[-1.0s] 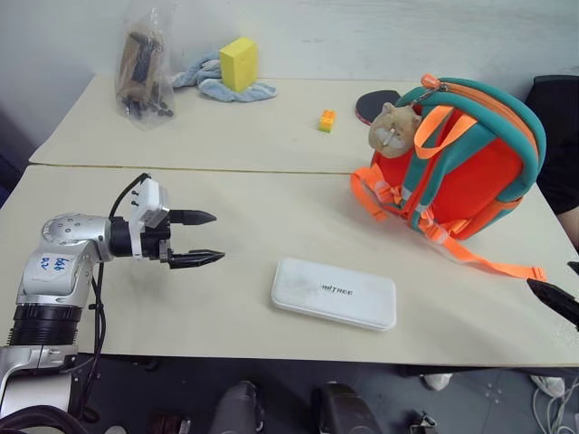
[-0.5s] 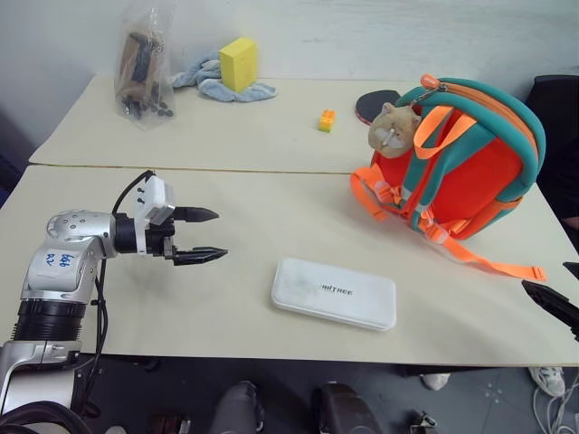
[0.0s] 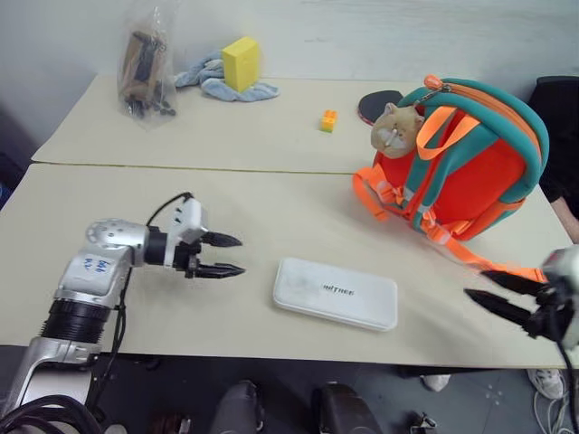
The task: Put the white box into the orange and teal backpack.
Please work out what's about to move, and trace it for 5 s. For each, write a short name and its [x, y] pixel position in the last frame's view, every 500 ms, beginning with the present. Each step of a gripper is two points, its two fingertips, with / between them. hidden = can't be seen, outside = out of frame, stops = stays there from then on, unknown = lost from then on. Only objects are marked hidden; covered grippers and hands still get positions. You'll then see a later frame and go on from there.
white box: [335, 294] [337, 293] [339, 292] [341, 291] [338, 289] [337, 281] [337, 271] [303, 218] [276, 182] [263, 168] [282, 128]
orange and teal backpack: [460, 160] [460, 160] [460, 160] [460, 160] [460, 160] [460, 160] [460, 160] [460, 160] [459, 157] [454, 162] [432, 198]
plush hamster zipper charm: [394, 130] [394, 130] [394, 130] [394, 130] [394, 130] [394, 130] [394, 130] [394, 130] [394, 125] [380, 137] [373, 194]
left gripper: [242, 243]/[245, 270] [257, 261]/[258, 279] [261, 269]/[262, 283] [263, 274]/[267, 288] [291, 288]/[299, 290] [312, 281]/[320, 279] [307, 267]/[314, 264] [276, 222]/[283, 218] [254, 192]/[260, 186] [243, 179]/[249, 173] [247, 148]/[254, 141]
right gripper: [479, 272]/[463, 289] [436, 289]/[430, 299] [421, 290]/[417, 296] [409, 296]/[407, 298] [397, 292]/[396, 297] [394, 295]/[394, 299] [395, 290]/[394, 296] [398, 217]/[395, 222] [392, 165]/[388, 167] [382, 183]/[378, 178] [414, 235]/[408, 229]

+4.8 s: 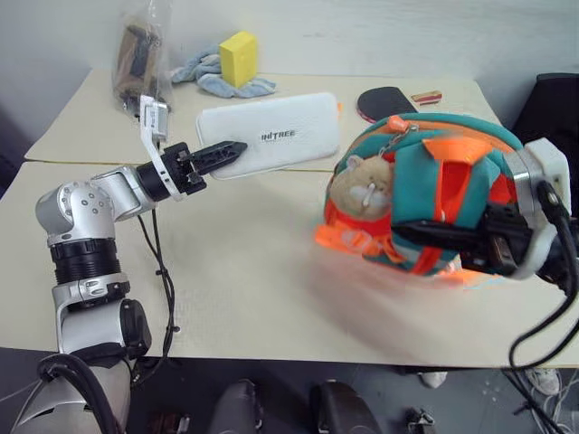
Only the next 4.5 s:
white box: [269, 136] [303, 117] [346, 159] [389, 184] hidden hidden hidden hidden hidden hidden
orange and teal backpack: [429, 194] [438, 204] [445, 210] [445, 212] [442, 212] [441, 213] [440, 214] [438, 215] [434, 214] [432, 212]
plush hamster zipper charm: [364, 188] [386, 203] [397, 211] [393, 211] [388, 207] [391, 206] [381, 190] [349, 171] [318, 223] [303, 247]
left gripper: [241, 153]/[247, 145] [256, 142]/[263, 135] [312, 161]/[318, 170] [364, 178]/[369, 201] [364, 185]/[366, 226] [382, 187]/[385, 239] [374, 178]/[379, 211] [341, 165]/[343, 182] [312, 215]/[314, 231] [297, 237]/[300, 259]
right gripper: [397, 232]/[392, 227] [439, 238]/[433, 232] [432, 246]/[426, 241] [416, 251]/[411, 245] [411, 251]/[406, 246] [406, 253]/[400, 248] [412, 257]/[406, 252] [419, 257]/[414, 252] [426, 252]/[421, 246] [432, 249]/[427, 243]

